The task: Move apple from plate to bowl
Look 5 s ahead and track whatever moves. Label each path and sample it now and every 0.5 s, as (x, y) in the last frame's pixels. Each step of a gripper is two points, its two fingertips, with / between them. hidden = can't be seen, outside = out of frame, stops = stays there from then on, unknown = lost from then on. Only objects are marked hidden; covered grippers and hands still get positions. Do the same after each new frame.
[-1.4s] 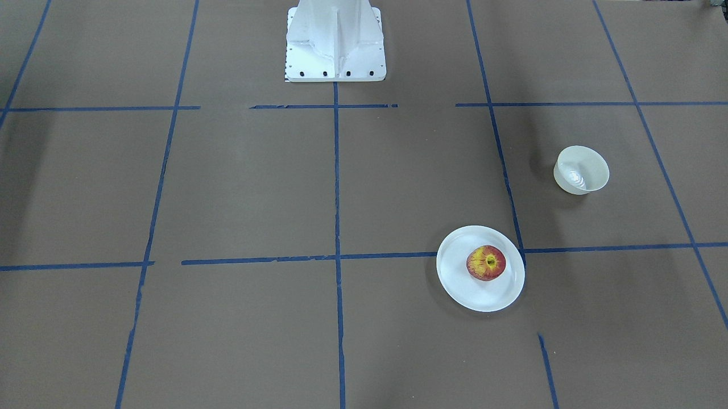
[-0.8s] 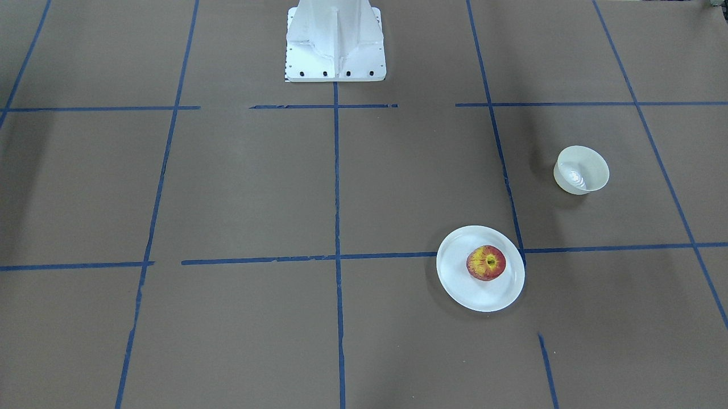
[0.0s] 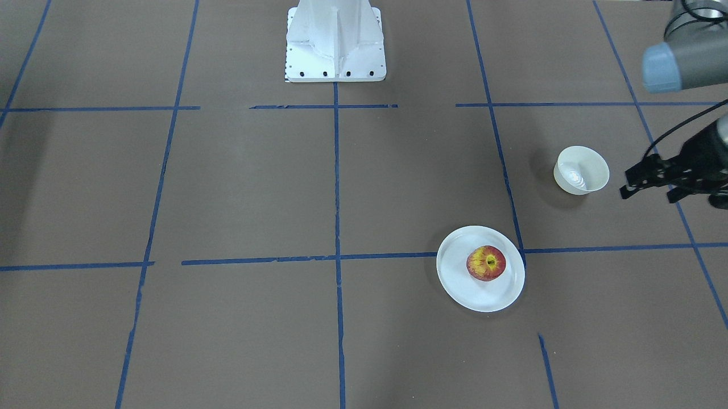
red and yellow apple: (486, 262) (486, 262) (486, 262) (486, 262) (486, 262) (495, 260) (512, 255) (536, 236) (571, 193) (591, 179) (596, 168)
robot's left gripper: (665, 200)/(620, 196) (556, 212)/(514, 210) (521, 241)/(481, 241) (513, 262)/(472, 264) (509, 269)/(469, 271) (503, 265)/(464, 267) (510, 269)/(479, 271) (544, 241)/(512, 240) (590, 196)/(557, 195) (614, 181)/(583, 180) (595, 171)/(566, 171)

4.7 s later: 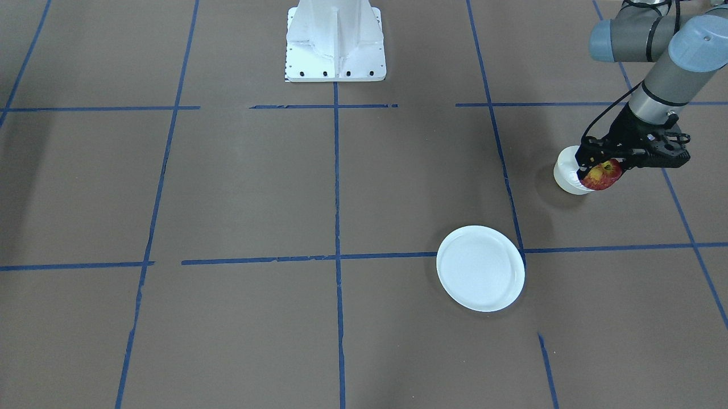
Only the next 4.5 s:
red and yellow apple: (601, 173) (593, 165) (587, 160) (584, 163) stops
robot's left gripper: (605, 176)/(575, 176) (596, 168)/(567, 168) (599, 163)/(571, 164) (604, 163)/(569, 163) (602, 160)/(565, 159) (655, 157)/(612, 154) outside/(711, 152) outside outside outside

